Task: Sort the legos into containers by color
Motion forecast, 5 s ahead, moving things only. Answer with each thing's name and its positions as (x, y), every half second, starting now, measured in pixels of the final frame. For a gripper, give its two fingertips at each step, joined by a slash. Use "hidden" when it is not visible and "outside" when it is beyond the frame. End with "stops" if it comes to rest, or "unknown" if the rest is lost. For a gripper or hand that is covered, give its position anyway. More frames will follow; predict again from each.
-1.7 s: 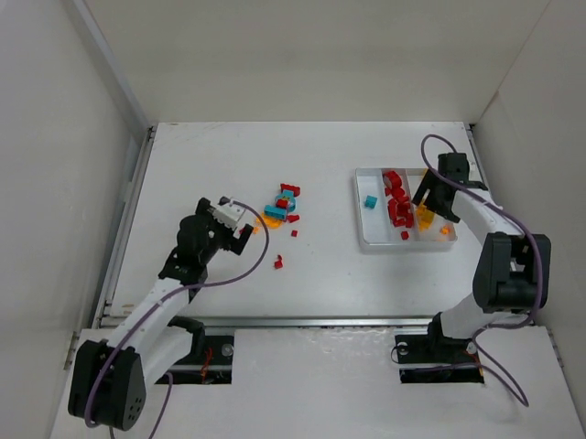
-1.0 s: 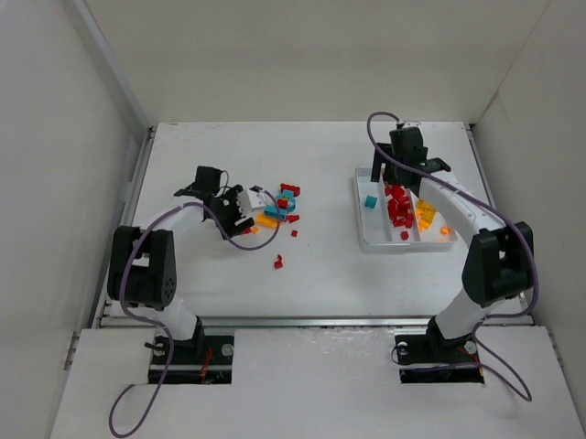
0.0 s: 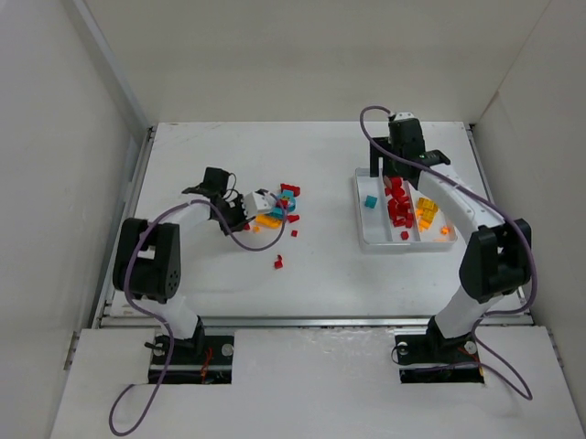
small flat red lego: (246, 226) (260, 207) (268, 194) (268, 191) (268, 188) (322, 173) (360, 200) (399, 227) stops
robot's left gripper: (242, 226)/(243, 229) (259, 186)/(261, 190) (268, 193)/(269, 197) (267, 191)/(269, 195) (259, 178)/(277, 210) (241, 211)/(271, 226) (229, 224)/(260, 231) (228, 222)/(259, 228) (216, 220)/(247, 220) (212, 219)/(244, 219) (209, 218)/(241, 217)
robot's right gripper: (376, 168)/(404, 167) (285, 161)/(303, 145) (263, 190)/(274, 179) (264, 196)/(269, 192) (261, 195)/(264, 193) (366, 141)/(370, 142) (399, 196)/(404, 196) (396, 209)/(415, 210) (296, 237)/(312, 227) (288, 234)/(300, 225) (291, 235)/(298, 229)

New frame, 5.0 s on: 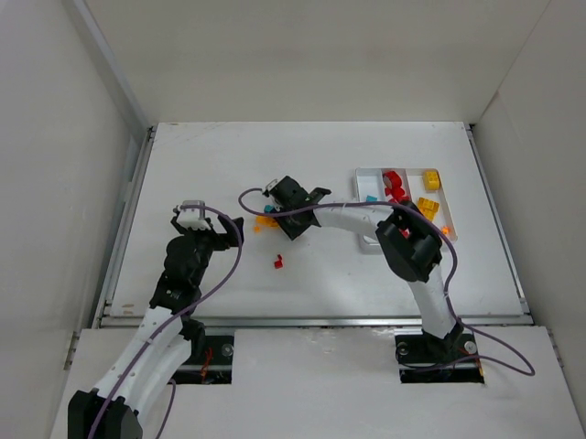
small red square lego: (278, 264) (278, 264) (278, 264) (278, 264) (278, 264) (278, 264) (279, 265) (285, 267) hidden (409, 230) hidden
tiny narrow red lego: (279, 258) (279, 258) (279, 258) (279, 258) (279, 258) hidden (270, 262) (265, 264) stops
robot's left gripper: (209, 218)/(241, 217) (210, 218)/(242, 218) (208, 218)/(241, 218) (207, 217)/(240, 217) (202, 217)/(236, 218) (203, 218)/(236, 219) (202, 218)/(236, 219) (202, 218)/(236, 219) (202, 219)/(236, 219) (201, 219)/(235, 219) (194, 220)/(228, 217)
robot's right gripper: (291, 235)/(297, 229) (294, 237)/(296, 235) (399, 193)/(402, 194) (402, 219)/(411, 222) (323, 230)/(342, 223) (268, 264)/(285, 253) (272, 265)/(282, 259) (281, 265)/(285, 263) (378, 198)/(384, 199) (392, 220)/(415, 223) (275, 238)/(293, 228)

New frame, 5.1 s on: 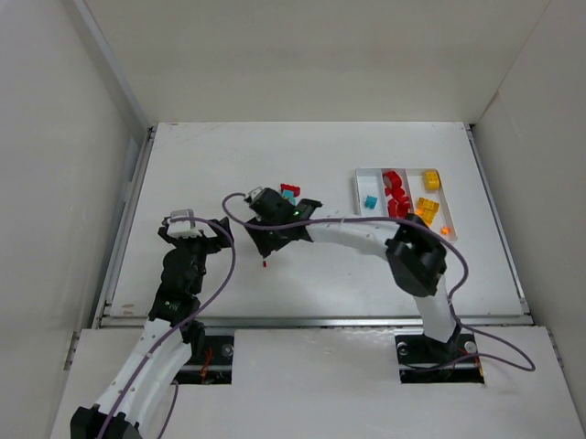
robot's left gripper: (192, 221)/(226, 216) (190, 222)/(223, 216) (190, 223)/(223, 217) (198, 223)/(231, 220) (206, 206)/(240, 212) (217, 202)/(248, 218) (230, 192)/(257, 212) (224, 170)/(254, 190) (210, 182)/(243, 200) (204, 198)/(238, 213) (209, 203)/(241, 219)
robot's right gripper: (262, 250)/(277, 240) (257, 263)/(265, 257) (264, 262)/(264, 262) (339, 207)/(339, 207) (392, 209)/(392, 209) (388, 186)/(401, 187) (386, 170)/(405, 172) (392, 192)/(394, 192) (367, 174)/(392, 172) (270, 213)/(282, 197) (280, 210)/(284, 205)

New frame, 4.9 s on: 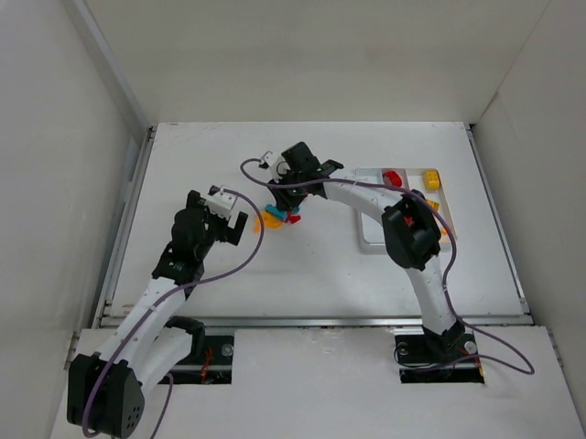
teal and red lego stack: (281, 209) (287, 206) (316, 196) (318, 196) (319, 196) (319, 196) (317, 197) (314, 198) (297, 183) (289, 177) (292, 179)
long red lego brick: hidden hidden (340, 189) (341, 188) (341, 187) (341, 187) hidden (333, 187) (319, 187) (312, 187) (314, 191)
teal square lego brick: hidden hidden hidden (335, 190) (335, 190) (335, 190) hidden (326, 188) (311, 186) (305, 185) (306, 187)
robot's left gripper: (208, 203)/(241, 218) (229, 201)/(253, 228) (245, 201)/(264, 227) (256, 205)/(269, 232) (259, 201)/(271, 228) (262, 197)/(273, 226) (263, 195)/(273, 225) (262, 193)/(273, 224) (264, 198)/(273, 228) stops
robot's right gripper: (279, 209)/(283, 204) (286, 204)/(290, 200) (314, 191)/(321, 189) (310, 191)/(325, 186) (335, 174)/(353, 169) (341, 187)/(355, 175) (339, 198)/(344, 190) (336, 193)/(341, 187) (335, 195)/(335, 195) (306, 186)/(323, 171) (292, 195)/(307, 180)

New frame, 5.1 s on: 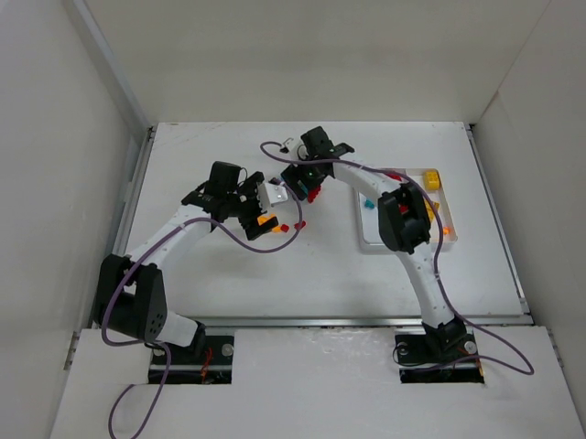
long red lego brick: (314, 192) (316, 183) (317, 173) (273, 172) (285, 170) (283, 165) (290, 219) (272, 357) hidden hidden hidden
teal square lego brick: (306, 187) (309, 178) (311, 168) hidden hidden hidden hidden hidden (365, 195) (370, 197) hidden
robot's left gripper: (263, 199)/(272, 230) (263, 198)/(272, 229) (264, 192)/(276, 223) (277, 170)/(297, 195) (281, 163)/(301, 182) (287, 163)/(300, 173) (292, 167)/(300, 174) (267, 183)/(284, 201) (259, 202)/(274, 228) (248, 201)/(270, 224) (245, 202)/(269, 223)
robot's right gripper: (294, 198)/(308, 185) (304, 203)/(309, 197) (302, 180)/(309, 177) (267, 154)/(277, 152) (275, 150)/(286, 149) (280, 147)/(290, 147) (283, 146)/(294, 146) (340, 144)/(350, 146) (358, 193)/(378, 195) (336, 185)/(363, 178) (308, 211)/(331, 193)

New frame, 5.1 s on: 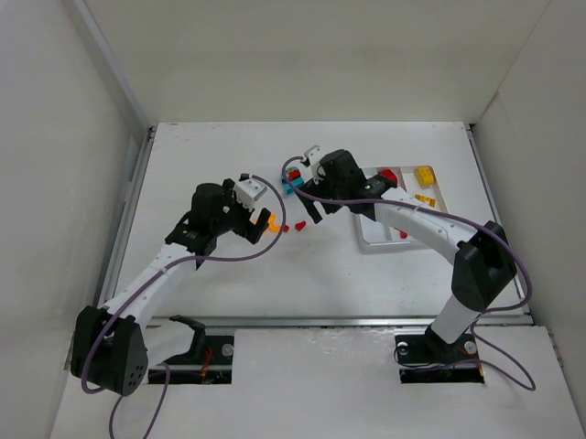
robot's left gripper: (245, 204)/(268, 224) (244, 204)/(268, 224) (241, 207)/(260, 220) (237, 214)/(257, 225) (236, 213)/(256, 224) (235, 213)/(256, 225) (235, 212)/(256, 224) (233, 212)/(254, 223) (229, 209)/(254, 222) (226, 211)/(252, 222) (201, 218)/(229, 217)
robot's right gripper: (309, 211)/(332, 193) (311, 211)/(335, 193) (299, 205)/(323, 190) (294, 228)/(312, 216) (293, 234)/(306, 225) (297, 231)/(304, 226) (330, 198)/(338, 195) (386, 185)/(395, 186) (389, 188)/(408, 193) (301, 200)/(317, 187) (286, 234)/(293, 226)

